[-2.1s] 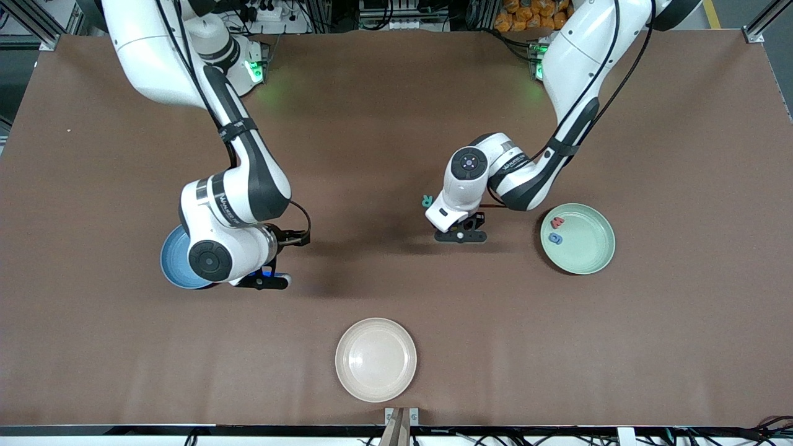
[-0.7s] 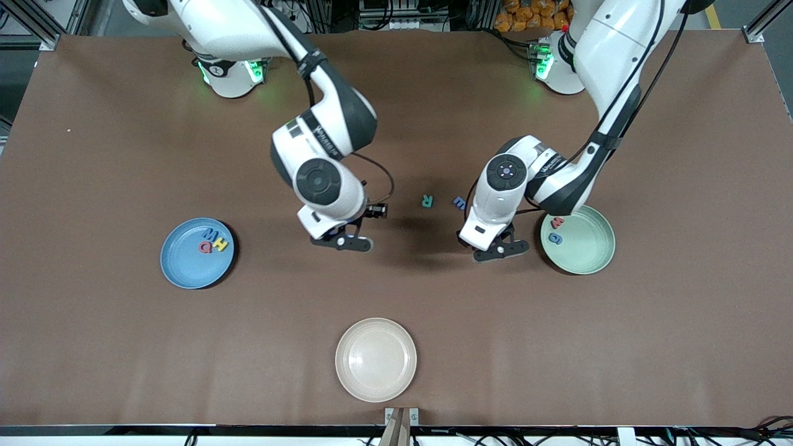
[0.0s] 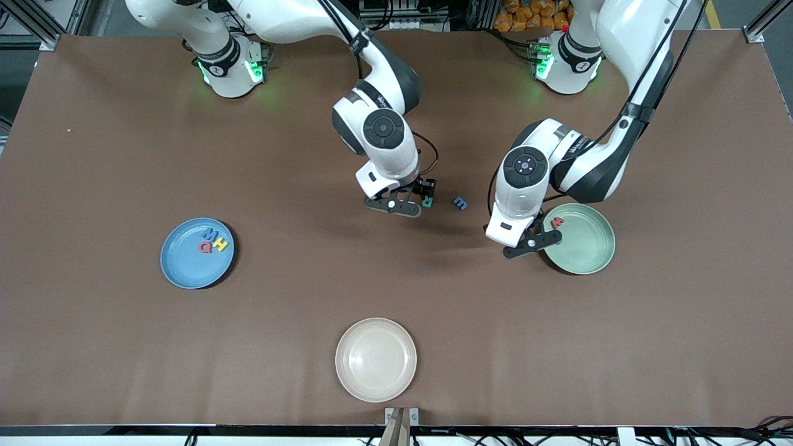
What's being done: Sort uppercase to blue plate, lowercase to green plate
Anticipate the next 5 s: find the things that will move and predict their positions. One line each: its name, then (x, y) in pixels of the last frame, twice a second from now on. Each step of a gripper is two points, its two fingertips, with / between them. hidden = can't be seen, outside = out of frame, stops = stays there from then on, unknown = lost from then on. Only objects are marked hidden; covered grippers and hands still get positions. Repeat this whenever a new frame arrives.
robot's left gripper: (505, 238)/(518, 233) (532, 233)/(546, 227) (556, 233)/(570, 228) (571, 220)/(586, 216) (573, 215)/(588, 211) (576, 204)/(591, 200) (581, 196)/(596, 192) stops
robot's right gripper: (398, 192)/(423, 197) (404, 191)/(427, 197) (407, 195)/(429, 200) (413, 194)/(433, 198) (419, 197)/(438, 201) (422, 199)/(438, 201) (421, 207)/(430, 207) (369, 229)/(379, 230) (254, 235)/(265, 234) (185, 237)/(195, 236) (192, 237)/(201, 236)

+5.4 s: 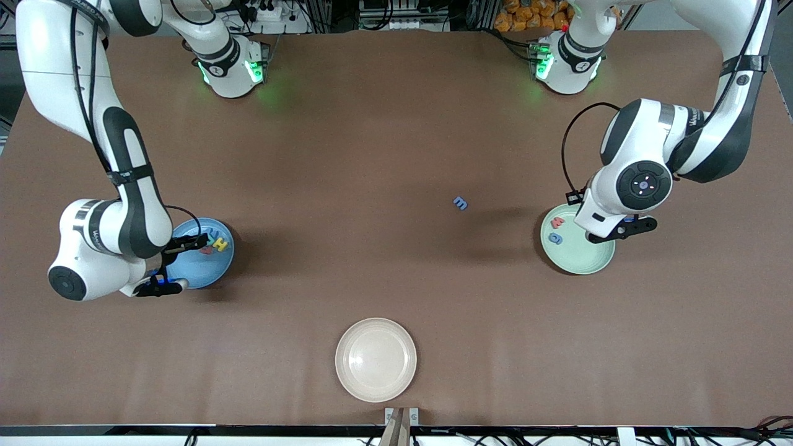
robot's left gripper: (584, 195)/(599, 191) (584, 195)/(599, 191) (584, 195)/(599, 191) (588, 193)/(604, 188) (589, 193)/(604, 189) (589, 200)/(604, 196) (579, 212)/(595, 208) (556, 221)/(592, 213) (508, 225)/(539, 210) (474, 221)/(499, 202) (456, 215)/(478, 194)
robot's right gripper: (188, 238)/(205, 236) (178, 241)/(209, 237) (167, 242)/(201, 235) (130, 226)/(168, 217) (77, 205)/(122, 197) (48, 179)/(96, 177) (54, 160)/(103, 159) (40, 165)/(92, 165) (41, 162)/(92, 163) (42, 165)/(93, 166) (43, 168)/(94, 169)

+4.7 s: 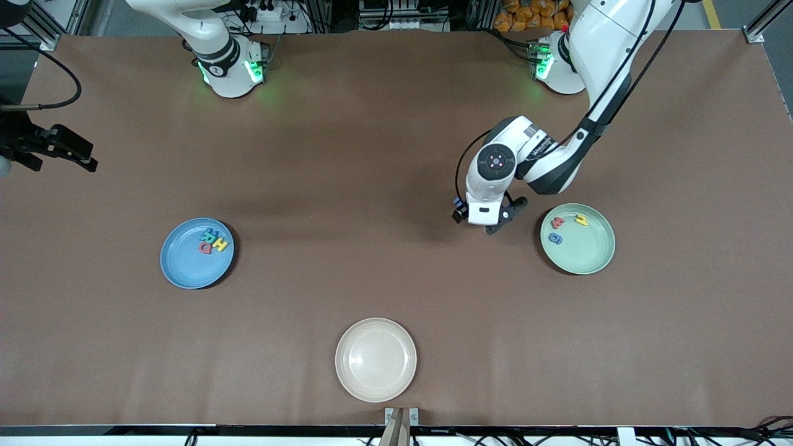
robot's left gripper: (463, 217)/(486, 197) (452, 210)/(473, 190) (451, 207)/(473, 188) (451, 209)/(472, 191) (455, 207)/(465, 199) (463, 214)/(471, 207) (483, 224)/(490, 217) (515, 221)/(522, 215) (548, 219)/(555, 211) (577, 225)/(583, 217) (575, 227)/(587, 208)
robot's right gripper: (43, 167)/(94, 168) (41, 168)/(92, 169) (43, 168)/(95, 169) (44, 168)/(96, 169) (45, 168)/(96, 169) (55, 169)/(104, 168) stops

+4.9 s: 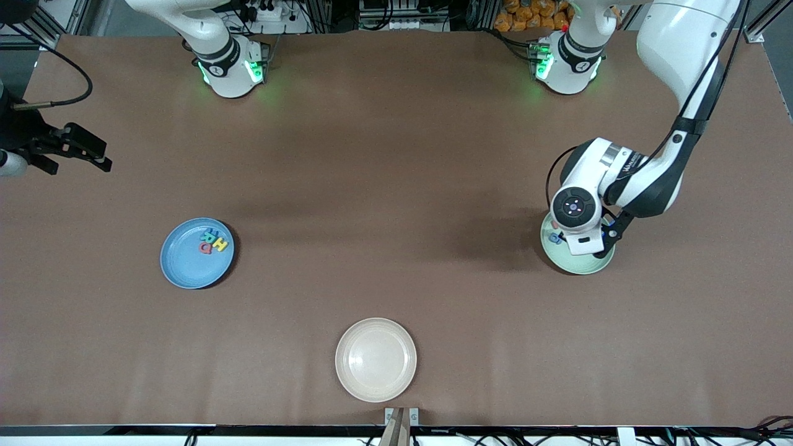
robot's left gripper: (578, 226)/(588, 211) (571, 235)/(591, 206) (581, 254)/(598, 221) (597, 273)/(606, 237) (589, 279)/(605, 245) (611, 269)/(637, 241) (611, 227)/(644, 207) (611, 216)/(647, 200) (624, 207)/(665, 196) (641, 179)/(689, 175) (654, 158)/(707, 155)

